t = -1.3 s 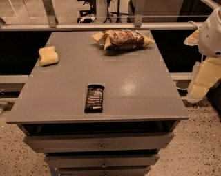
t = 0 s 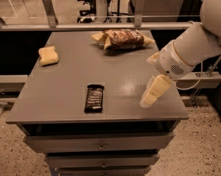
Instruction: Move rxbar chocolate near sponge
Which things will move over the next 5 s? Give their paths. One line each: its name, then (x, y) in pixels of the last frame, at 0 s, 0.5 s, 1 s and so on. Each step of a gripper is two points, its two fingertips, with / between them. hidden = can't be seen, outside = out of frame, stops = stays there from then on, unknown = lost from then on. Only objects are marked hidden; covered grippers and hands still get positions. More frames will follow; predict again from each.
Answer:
black rxbar chocolate bar: (94, 99) (94, 99) (94, 99) (94, 99) (94, 99) (94, 99) (94, 99) (94, 97) (95, 87) (95, 72) (87, 58)
robot gripper: (144, 105)/(148, 61) (127, 107)/(134, 65) (121, 108)/(129, 66) (110, 110)/(119, 67) (96, 112)/(107, 69) (91, 114)/(103, 74) (90, 113)/(101, 77) (90, 106)/(97, 82) (90, 91)/(94, 79) (89, 72)/(90, 68) (81, 57)/(83, 53)

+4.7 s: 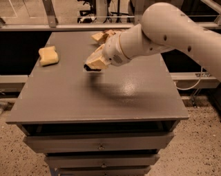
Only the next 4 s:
black rxbar chocolate bar: (93, 66) (87, 58) (86, 59) (76, 58) (67, 57) (62, 59) (60, 64) (60, 67) (60, 67)
robot gripper: (87, 64)/(88, 61) (80, 57)/(83, 53) (79, 57)/(82, 54) (70, 56)/(72, 52) (60, 55)/(62, 51) (55, 58)/(57, 54) (54, 68)/(56, 47) (57, 76)/(61, 39) (65, 75)/(71, 34)

